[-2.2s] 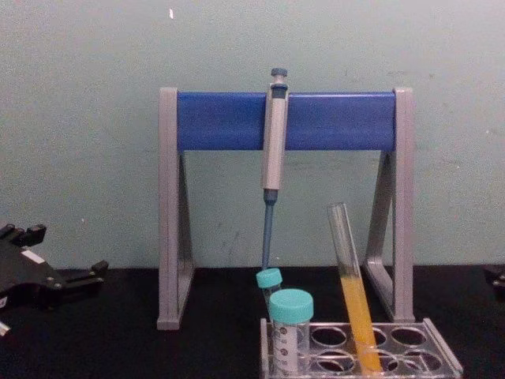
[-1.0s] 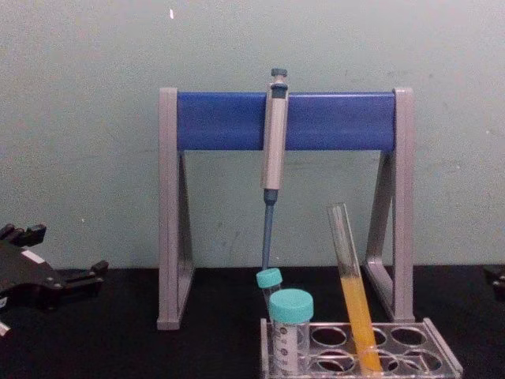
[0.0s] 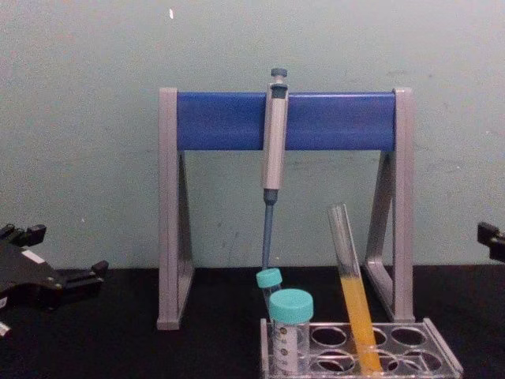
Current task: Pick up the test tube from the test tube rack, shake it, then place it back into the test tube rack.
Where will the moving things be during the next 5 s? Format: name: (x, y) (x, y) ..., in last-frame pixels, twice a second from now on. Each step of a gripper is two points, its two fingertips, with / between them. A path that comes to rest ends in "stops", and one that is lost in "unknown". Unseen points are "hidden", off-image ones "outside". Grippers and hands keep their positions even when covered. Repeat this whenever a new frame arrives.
glass test tube with orange liquid: (355, 294) (355, 294) (355, 294) (355, 294) (355, 294) (355, 294) (355, 294) (354, 294) (360, 281) (380, 223) (407, 170)
right gripper: (481, 232)/(503, 197) (416, 238)/(463, 201) (361, 253)/(405, 219) (332, 270)/(369, 235) (341, 284)/(365, 245) (333, 276)/(360, 247) (332, 268)/(355, 250) (339, 265)/(351, 254) (346, 247)/(358, 238) (373, 185)/(386, 177) (407, 133)/(421, 124)

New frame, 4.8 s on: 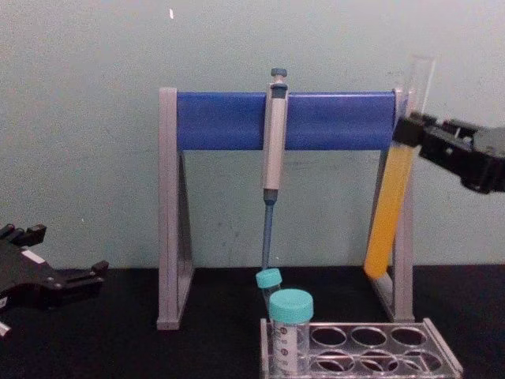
glass test tube with orange liquid: (399, 167) (417, 175) (436, 182) (438, 178) (417, 154) (402, 143) (454, 165) (453, 159) (425, 145) (447, 162) (462, 170)
right gripper: (398, 130)/(413, 122) (420, 137)/(432, 127) (441, 144)/(452, 132) (444, 139)/(455, 126) (420, 117)/(432, 105) (406, 103)/(419, 93) (460, 122)/(470, 113) (454, 123)/(466, 113) (428, 106)/(440, 97) (452, 121)/(462, 111) (464, 135)/(475, 123)

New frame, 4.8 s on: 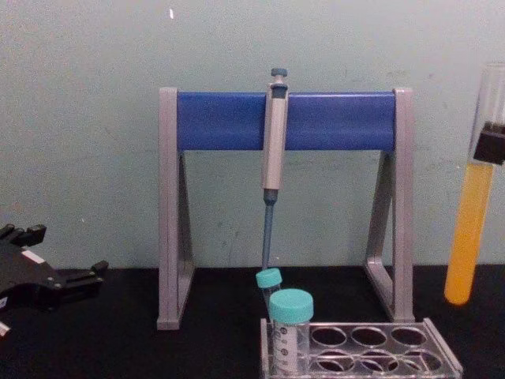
glass test tube with orange liquid: (477, 183) (440, 151) (418, 159) (398, 181) (383, 212) (375, 241) (370, 266) (368, 283) (365, 291) (360, 292) (355, 294)
right gripper: (480, 147)/(489, 134) (441, 116)/(454, 106) (419, 122)/(433, 113) (400, 143)/(413, 134) (383, 175)/(395, 167) (372, 205)/(384, 196) (366, 231)/(377, 222) (362, 251)/(373, 242) (359, 263)/(371, 252) (357, 269)/(370, 255) (355, 275)/(370, 258)

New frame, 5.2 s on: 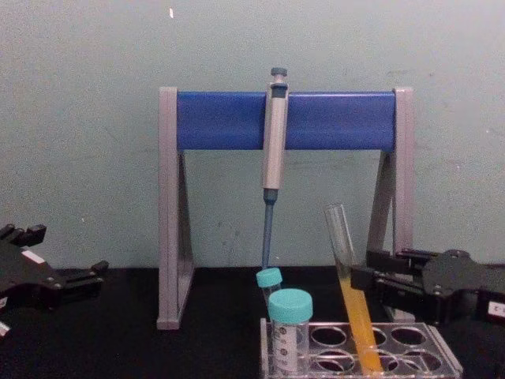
right gripper: (354, 277)/(370, 260) (377, 240)/(406, 222) (400, 203)/(442, 185) (426, 204)/(472, 182) (459, 263)/(496, 230) (470, 285)/(503, 248) stops

